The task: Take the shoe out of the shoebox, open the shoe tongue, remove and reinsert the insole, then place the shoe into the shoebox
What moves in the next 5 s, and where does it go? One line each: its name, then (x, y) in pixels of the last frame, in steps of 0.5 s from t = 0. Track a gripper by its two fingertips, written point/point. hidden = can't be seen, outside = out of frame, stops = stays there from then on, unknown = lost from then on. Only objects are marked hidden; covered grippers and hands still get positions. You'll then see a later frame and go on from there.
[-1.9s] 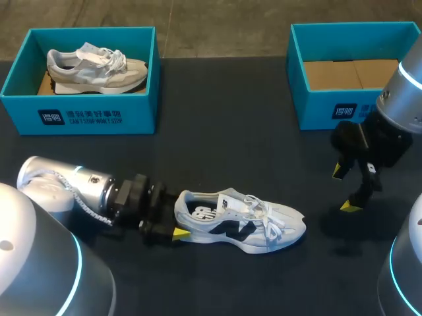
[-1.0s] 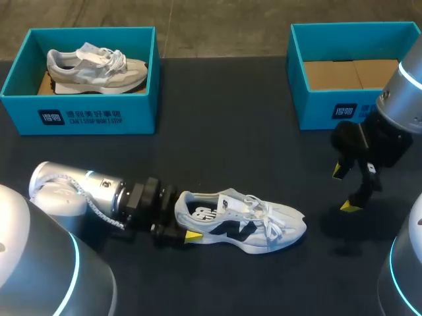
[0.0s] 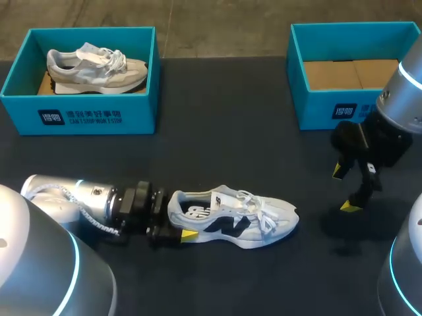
robot's right gripper: (345, 209)/(337, 180) (345, 209)/(337, 180) (345, 209)/(337, 180) (345, 209)/(337, 180) (339, 205)/(331, 176) (314, 198)/(317, 172) (298, 191)/(317, 170) (301, 191)/(324, 172) (285, 198)/(316, 182) (276, 195)/(311, 183) (262, 192)/(301, 185)

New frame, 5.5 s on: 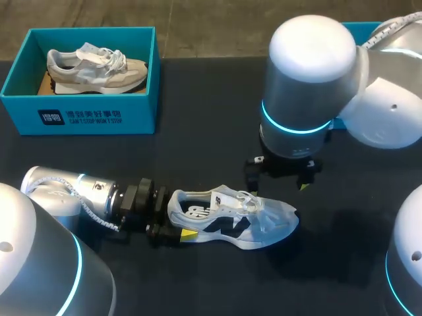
robot's right gripper: (257, 193)/(296, 187) (253, 194)/(293, 190) (243, 196)/(284, 194) (237, 194)/(277, 192) (223, 198)/(263, 197) (213, 199)/(252, 198) (210, 202)/(247, 198) (214, 207)/(251, 201) (221, 209)/(257, 202) (228, 207)/(263, 198) (231, 203)/(267, 196)

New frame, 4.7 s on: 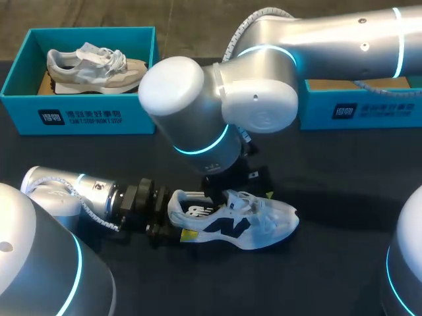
robot's right gripper: (231, 206)/(266, 197) (229, 207)/(265, 200) (229, 212)/(259, 206) (237, 209)/(245, 208) (246, 202)/(246, 202) (242, 199)/(252, 197) (234, 209)/(254, 206) (229, 213)/(246, 211) (240, 214)/(241, 214) (249, 205)/(250, 204) (273, 202)/(274, 202)

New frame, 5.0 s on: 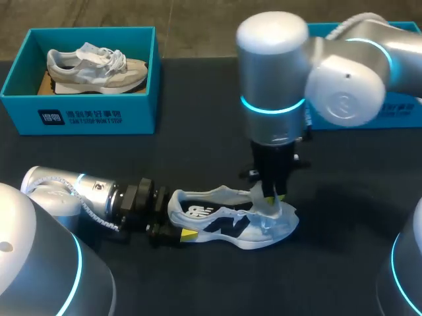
robot's right gripper: (273, 202)/(274, 202) (285, 205)/(287, 205) (286, 212)/(302, 214) (284, 210)/(304, 212) (270, 199)/(296, 196) (257, 192)/(257, 192) (235, 197)/(235, 197) (237, 197)/(237, 197) (222, 196)/(222, 196) (208, 199)/(208, 199) (204, 205)/(204, 205)

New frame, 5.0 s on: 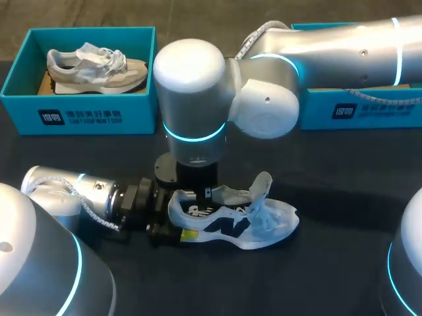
robot's right gripper: (204, 205)/(204, 205) (206, 206)/(206, 206) (211, 207)/(211, 207) (220, 207)/(220, 207) (230, 210)/(230, 210) (237, 215)/(237, 205) (237, 219)/(238, 210) (236, 222)/(237, 214) (237, 223)/(237, 219) (235, 224)/(235, 224) (234, 225)/(234, 225)

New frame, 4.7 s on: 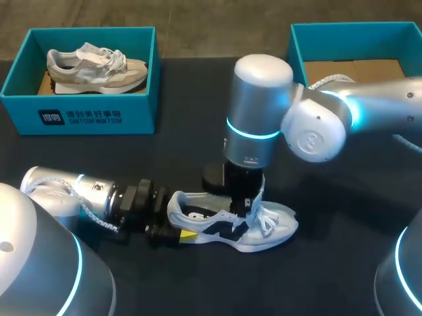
robot's right gripper: (234, 225)/(234, 225) (233, 225)/(233, 225) (231, 223)/(231, 223) (226, 223)/(226, 223) (231, 215)/(231, 215) (228, 206)/(228, 206) (227, 214)/(227, 205) (229, 219)/(229, 212) (229, 222)/(230, 215) (230, 226)/(231, 222) (229, 225)/(229, 225)

